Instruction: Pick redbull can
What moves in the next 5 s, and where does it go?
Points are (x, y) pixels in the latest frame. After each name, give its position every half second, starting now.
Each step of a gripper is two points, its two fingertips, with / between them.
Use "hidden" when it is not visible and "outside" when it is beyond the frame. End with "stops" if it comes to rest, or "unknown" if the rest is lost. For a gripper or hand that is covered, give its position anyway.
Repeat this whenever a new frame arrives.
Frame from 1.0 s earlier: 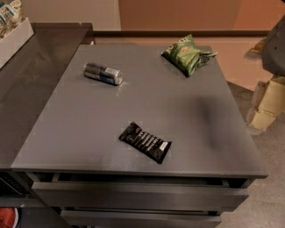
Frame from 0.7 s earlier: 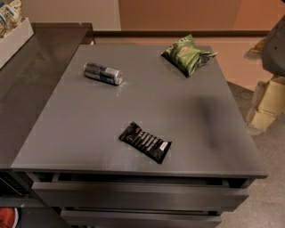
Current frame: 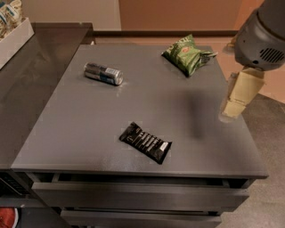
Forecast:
robot gripper: (225, 118)/(225, 50) (197, 106)/(206, 47) (170, 94)/(186, 44) (156, 87)/(173, 43) (138, 79)/(156, 41) (115, 79)/(133, 44) (104, 81)/(122, 48) (100, 83)/(119, 51) (94, 87)/(114, 56) (92, 89)/(109, 62) (95, 87)/(107, 68)

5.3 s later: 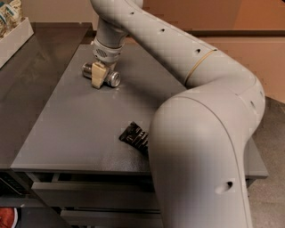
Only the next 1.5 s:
silver and blue Red Bull can: (101, 75) (97, 66) (93, 58) (91, 52)
robot gripper: (97, 86)/(106, 72) (94, 77)/(103, 63) (92, 68)/(101, 55) (90, 61)/(99, 49)

